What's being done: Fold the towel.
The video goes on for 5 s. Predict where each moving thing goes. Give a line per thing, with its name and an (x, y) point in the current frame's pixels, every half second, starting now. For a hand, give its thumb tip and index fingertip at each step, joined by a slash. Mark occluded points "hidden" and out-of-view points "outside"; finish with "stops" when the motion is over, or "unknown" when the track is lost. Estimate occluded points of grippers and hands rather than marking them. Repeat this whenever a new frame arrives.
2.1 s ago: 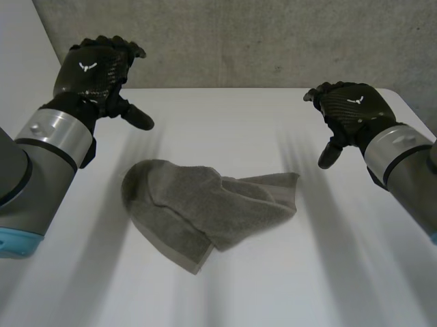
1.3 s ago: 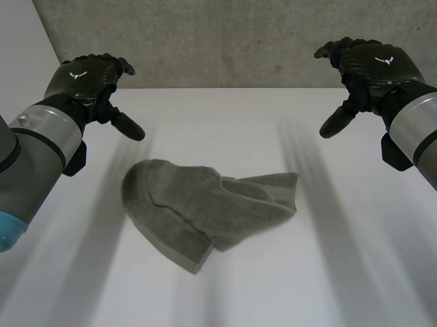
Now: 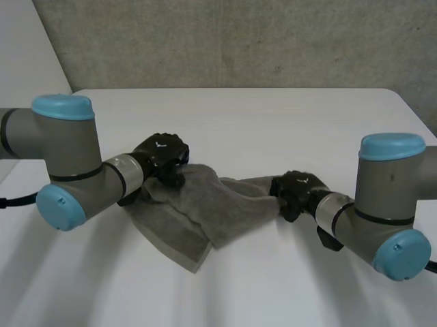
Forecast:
gray towel: (199, 206) (232, 17) (208, 136) (208, 179) (206, 181) (204, 180) (198, 186) (193, 198) stops
left hand: (182, 183)/(186, 161) outside (147, 147)/(154, 122) (141, 194)/(158, 157) (128, 185)/(141, 151) (117, 183)/(129, 157) (106, 190)/(114, 171) (104, 210)/(109, 187) (102, 216)/(108, 189) (94, 214)/(102, 177) (83, 194)/(89, 180)
right hand: (285, 216)/(272, 193) outside (298, 164)/(281, 142) (304, 214)/(285, 192) (302, 219)/(284, 197) (303, 220)/(285, 199) (305, 224)/(287, 205) (304, 232)/(287, 218) (305, 234)/(288, 220) stops

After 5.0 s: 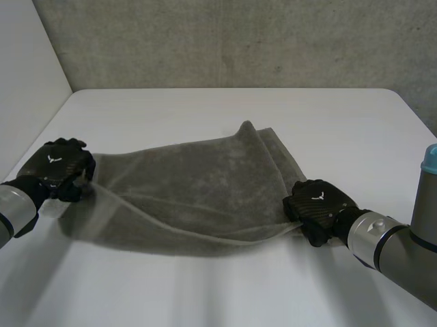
gray towel: (193, 198) (193, 198) (193, 198) (192, 192) (191, 188) (191, 188) (189, 187) (183, 181) (187, 178) (193, 183) (195, 186)
left hand: (83, 194)/(89, 180) (97, 211)/(104, 175) (94, 208)/(101, 185) (77, 181)/(79, 166) (53, 165)/(52, 150) (46, 163)/(44, 149) (49, 165)/(48, 151) (52, 166)/(51, 151) (73, 164)/(72, 149) (79, 168)/(78, 153) (74, 166)/(73, 151)
right hand: (307, 233)/(291, 219) (307, 234)/(291, 220) (307, 233)/(291, 219) (319, 233)/(301, 215) (319, 238)/(301, 210) (308, 244)/(290, 214) (301, 242)/(283, 217) (305, 206)/(291, 187) (318, 186)/(301, 163) (318, 205)/(296, 172) (342, 228)/(321, 194)

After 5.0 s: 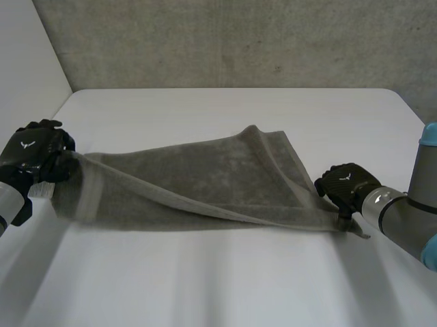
gray towel: (195, 186) (195, 186) (191, 183) (186, 172) (198, 139) (215, 143) (221, 170) (224, 172) stops
left hand: (74, 166)/(73, 151) (72, 166)/(71, 151) (60, 162)/(58, 146) (66, 147)/(65, 130) (82, 81)/(82, 66) (92, 103)/(87, 92) (89, 136)/(85, 125) (114, 142)/(111, 133) stops
right hand: (342, 228)/(321, 194) (339, 230)/(317, 196) (336, 228)/(316, 195) (332, 169)/(320, 151) (330, 89)/(320, 71) (343, 164)/(330, 146) (345, 187)/(330, 171) (332, 180)/(311, 130) (331, 205)/(301, 151) (334, 193)/(306, 138) (329, 192)/(304, 161)

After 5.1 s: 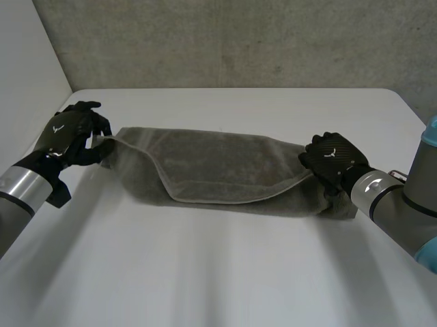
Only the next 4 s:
left hand: (112, 144)/(109, 135) (92, 147)/(88, 138) (72, 151)/(67, 141) (54, 154)/(46, 143) (56, 156)/(48, 145) (87, 145)/(82, 133) (102, 143)/(96, 121) (111, 143)/(102, 109) (117, 144)/(106, 102)
right hand: (328, 192)/(304, 166) (350, 183)/(330, 163) (372, 175)/(357, 161) (382, 192)/(372, 181) (402, 181)/(392, 170) (365, 159)/(350, 145) (351, 154)/(333, 129) (345, 153)/(325, 116) (342, 152)/(320, 108)

